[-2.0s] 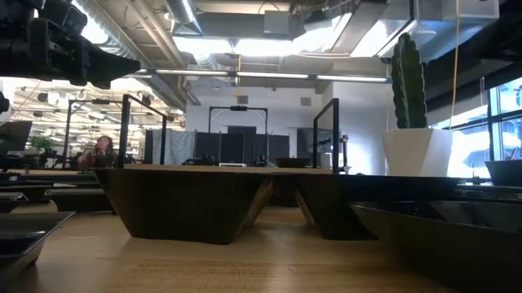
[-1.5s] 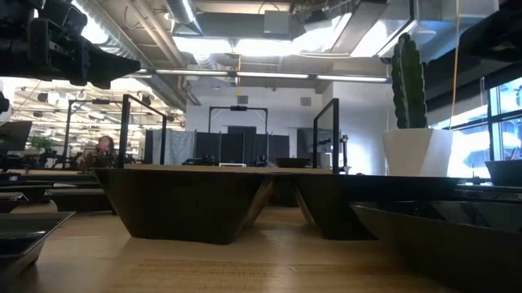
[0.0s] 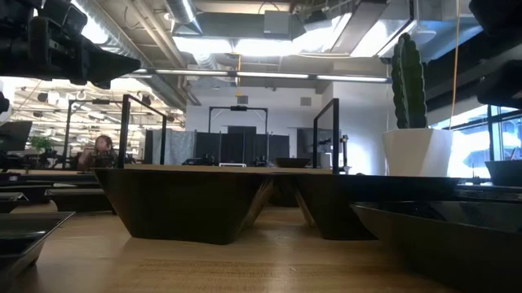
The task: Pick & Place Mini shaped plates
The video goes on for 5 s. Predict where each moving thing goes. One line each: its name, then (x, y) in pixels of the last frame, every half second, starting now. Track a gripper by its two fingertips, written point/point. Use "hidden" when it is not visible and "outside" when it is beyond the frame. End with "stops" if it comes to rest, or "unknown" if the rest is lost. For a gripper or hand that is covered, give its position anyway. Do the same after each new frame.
robot's left gripper: (140, 66)/(140, 65) (140, 66)/(140, 65) (140, 67)/(140, 67) (140, 65)/(140, 65) (140, 61)/(140, 60) (140, 60)/(140, 60) (140, 60)/(140, 60) (140, 58)/(140, 57) (140, 51)/(140, 50) stops

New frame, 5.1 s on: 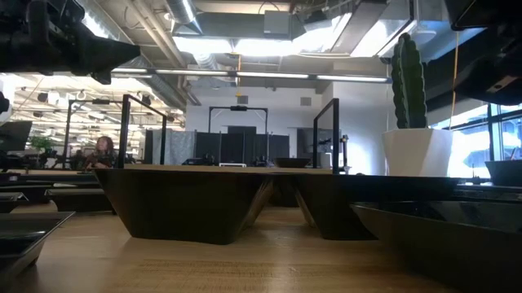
robot's left gripper: (140, 52)/(140, 51) (140, 51)/(140, 51) (140, 51)/(140, 51) (140, 51)/(140, 51) (140, 51)/(140, 51) (140, 51)/(140, 51) (140, 51)/(140, 51) (138, 39)/(138, 38) (119, 14)/(118, 14) stops

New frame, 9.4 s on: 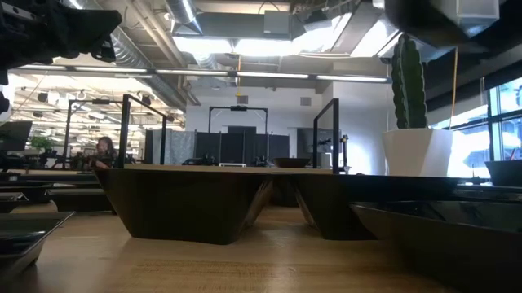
mini black glossy plate: (426, 21) (288, 16) (278, 101) (281, 122) (284, 143) (285, 154) (286, 157) (287, 159) (288, 160) hidden hidden
robot's right gripper: (397, 3)/(397, 3) (297, 16)/(297, 16) (284, 93)/(284, 93) (285, 131)/(285, 131) (288, 141)/(288, 140) (289, 140)/(289, 139) (277, 135)/(277, 132) (266, 139)/(266, 139) (269, 145)/(269, 145) (275, 149)/(275, 149) (268, 107)/(268, 107)

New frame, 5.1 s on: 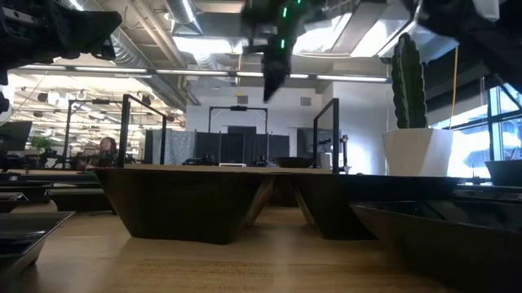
robot's left gripper: (120, 18)/(120, 18) (125, 22)/(124, 22) (129, 29)/(129, 29) (130, 37)/(130, 37) (130, 34)/(129, 34) (130, 32)/(129, 32) (133, 31)/(133, 31) (128, 27)/(128, 26) (134, 43)/(134, 43) (132, 5)/(132, 5) (153, 66)/(153, 66)
robot's right gripper: (266, 89)/(266, 89) outside outside (354, 20)/(353, 20) (361, 70)/(360, 70) (360, 67)/(359, 68) (357, 84)/(356, 84) (330, 108)/(330, 109) (316, 8)/(315, 9) (351, 9)/(350, 10) (365, 17)/(363, 18)

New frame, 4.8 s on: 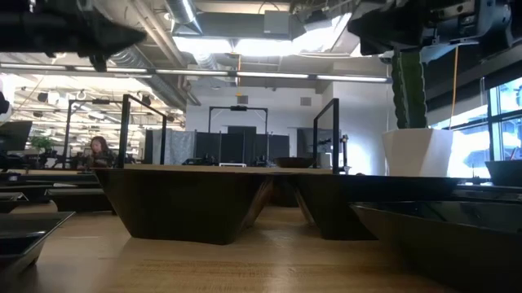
mini black angular plate: hidden hidden hidden hidden hidden hidden hidden (172, 118) (186, 99) (183, 136) (174, 151)
robot's left gripper: (147, 40)/(147, 39) (154, 91)/(154, 91) (155, 93)/(155, 92) (159, 126)/(147, 122) (153, 156)/(132, 159) (153, 185)/(132, 194) (141, 191)/(137, 193) (134, 144)/(134, 144) (180, 107)/(180, 107) (174, 141)/(174, 141) (164, 155)/(164, 155)
robot's right gripper: (352, 11)/(350, 12) (370, 14)/(368, 15) (372, 22)/(370, 23) (389, 22)/(385, 24) (389, 24)/(386, 26) stops

